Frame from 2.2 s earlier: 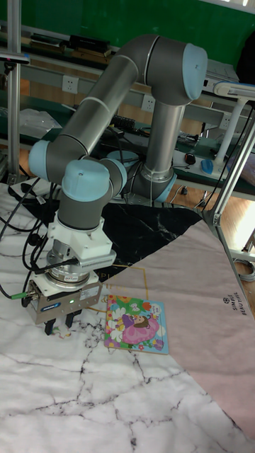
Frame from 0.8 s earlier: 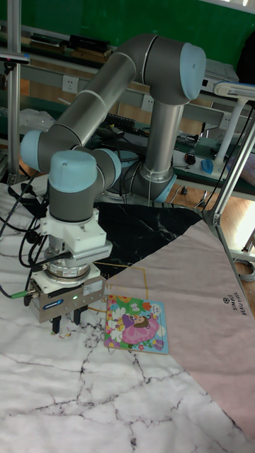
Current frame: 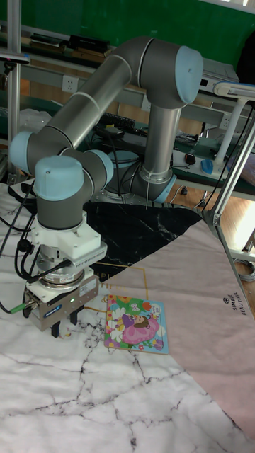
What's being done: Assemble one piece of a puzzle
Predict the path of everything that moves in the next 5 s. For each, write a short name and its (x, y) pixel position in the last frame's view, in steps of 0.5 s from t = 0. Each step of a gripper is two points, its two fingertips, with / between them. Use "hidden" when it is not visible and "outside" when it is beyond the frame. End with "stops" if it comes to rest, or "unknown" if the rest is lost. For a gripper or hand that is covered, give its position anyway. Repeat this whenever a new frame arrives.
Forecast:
two-finger robot gripper: (56, 337)/(74, 324) (57, 338)/(73, 324) (57, 336)/(73, 321) (57, 333)/(72, 318) (56, 330)/(71, 316) (54, 328)/(68, 313) (51, 326)/(65, 311) (52, 330)/(65, 314) (52, 334)/(65, 318) (53, 338)/(66, 322) (54, 340)/(67, 323)

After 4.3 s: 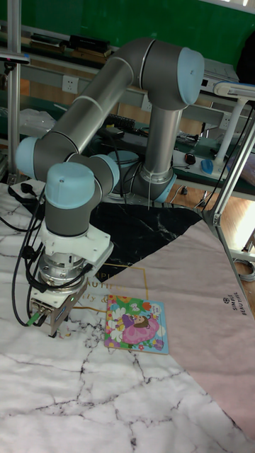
two-finger robot gripper: (53, 337)/(65, 321) (54, 339)/(66, 323) (55, 341)/(67, 324) (56, 342)/(68, 325) (56, 342)/(69, 326) (55, 343)/(67, 326) (55, 342)/(67, 325) (56, 340)/(68, 324) (57, 339)/(69, 323) (57, 339)/(68, 324) (57, 339)/(68, 325)

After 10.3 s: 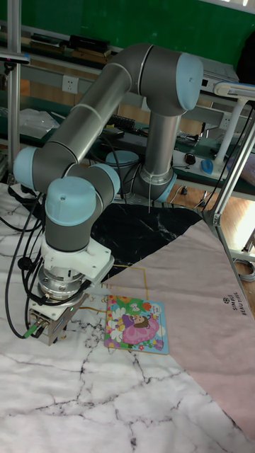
small colorful jigsaw piece: (58, 333) (59, 331) (66, 329) (83, 328) (100, 326) (108, 326) (113, 327) (117, 328) (110, 326) (107, 325) (104, 324)
two-finger robot gripper: (54, 342)/(64, 329) (55, 340)/(64, 327) (62, 338)/(72, 325) (79, 337)/(88, 324) (96, 335)/(105, 322) (104, 335)/(114, 322) (109, 336)/(118, 322) (113, 336)/(122, 323) (107, 334)/(116, 322) (103, 333)/(112, 320) (100, 332)/(109, 319)

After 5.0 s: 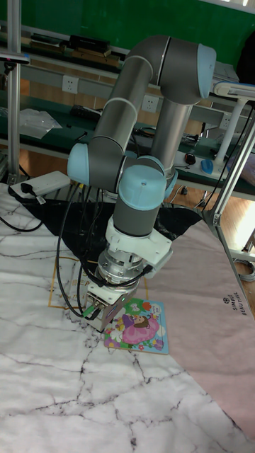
small colorful jigsaw piece: (104, 324) (102, 322) (105, 323) (112, 326) (117, 329) (118, 330) stops
two-finger robot gripper: (100, 332)/(109, 319) (98, 330)/(107, 317) (102, 331)/(110, 319) (109, 335)/(117, 322) (114, 338)/(122, 325) (115, 339)/(123, 325) (117, 340)/(124, 326) (117, 340)/(124, 326) (117, 341)/(124, 326) (117, 342)/(125, 324) (117, 341)/(126, 323)

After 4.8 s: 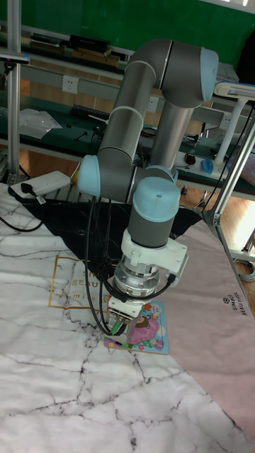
two-finger robot gripper: (117, 342)/(126, 324) (117, 340)/(126, 321) (117, 338)/(126, 319) (121, 340)/(128, 321) (126, 342)/(131, 323) (130, 345)/(134, 326) (130, 344)/(133, 325) (130, 343)/(132, 324) (131, 343)/(131, 324) (132, 344)/(128, 328) (133, 345)/(126, 332)

